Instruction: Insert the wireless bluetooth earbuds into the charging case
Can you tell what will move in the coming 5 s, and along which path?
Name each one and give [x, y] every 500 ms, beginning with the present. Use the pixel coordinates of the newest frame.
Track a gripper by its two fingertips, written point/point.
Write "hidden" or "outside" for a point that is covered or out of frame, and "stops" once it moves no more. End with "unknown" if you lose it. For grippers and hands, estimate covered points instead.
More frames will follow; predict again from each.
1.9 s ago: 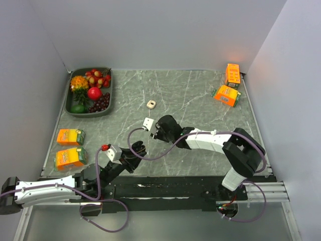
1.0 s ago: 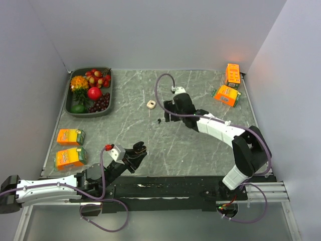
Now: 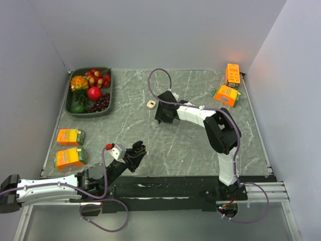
black earbud: [159, 121] [159, 121] hidden hidden hidden hidden hidden [167, 133] [167, 133] hidden hidden
robot's right gripper: [156, 119]/[164, 121] [159, 120]/[163, 121] [161, 120]/[163, 120] [168, 121]/[170, 120] [165, 120]/[167, 119] [165, 132]/[167, 130] [164, 136]/[170, 130] [161, 129]/[171, 124] [160, 133]/[168, 129] [163, 134]/[169, 131] [163, 134]/[169, 131]

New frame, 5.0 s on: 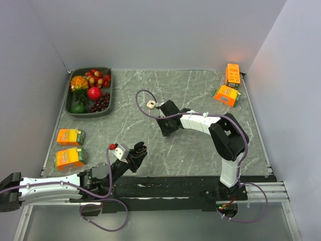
black charging case: [140, 147] [140, 147] [140, 147] [140, 145] [145, 144] [152, 143] [155, 143] [156, 145] stops
robot's left gripper: [144, 149]/[147, 152] [144, 149]/[147, 152] [144, 149]/[147, 152] [144, 148]/[148, 150] [145, 140]/[148, 143] [157, 144]/[159, 147] [160, 143]/[162, 147] [162, 146]/[164, 151] stops
robot's right gripper: [163, 134]/[169, 131] [165, 133]/[167, 131] [166, 133]/[168, 132] [168, 119]/[170, 118] [172, 117]/[173, 115] [168, 134]/[169, 131] [165, 144]/[165, 140] [161, 147]/[161, 144] [160, 149]/[160, 145] [160, 147]/[161, 143] [161, 146]/[162, 143]

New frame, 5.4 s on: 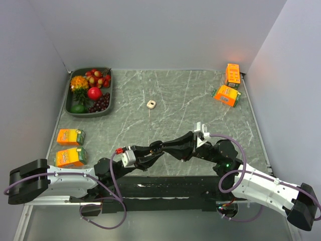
robot's right gripper: [162, 146]/[162, 143] [162, 147]/[163, 144] [162, 146]/[162, 143] [159, 143]/[160, 141] [158, 140]/[159, 138] [159, 140]/[160, 139] [158, 141]/[159, 140] [158, 143]/[162, 139] [160, 145]/[165, 140] [165, 142]/[171, 136] [166, 128]/[167, 128]

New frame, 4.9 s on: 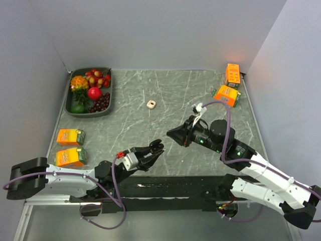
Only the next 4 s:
black charging case: [156, 146] [157, 149] [157, 150] [157, 151] [156, 144] [154, 132] [154, 123] [158, 116] [161, 106]
robot's left gripper: [161, 146]/[164, 150] [162, 150]/[164, 154] [162, 150]/[164, 154] [161, 148]/[163, 152] [160, 147]/[163, 151] [149, 123]/[152, 124] [156, 129]/[158, 128] [155, 123]/[164, 119] [140, 132]/[153, 129]
robot's right gripper: [167, 132]/[168, 131] [159, 125]/[159, 125] [152, 137]/[152, 137] [151, 143]/[152, 143] [159, 142]/[160, 140] [170, 132]/[176, 129] [170, 135]/[176, 132] [172, 133]/[178, 130] [175, 132]/[181, 129]

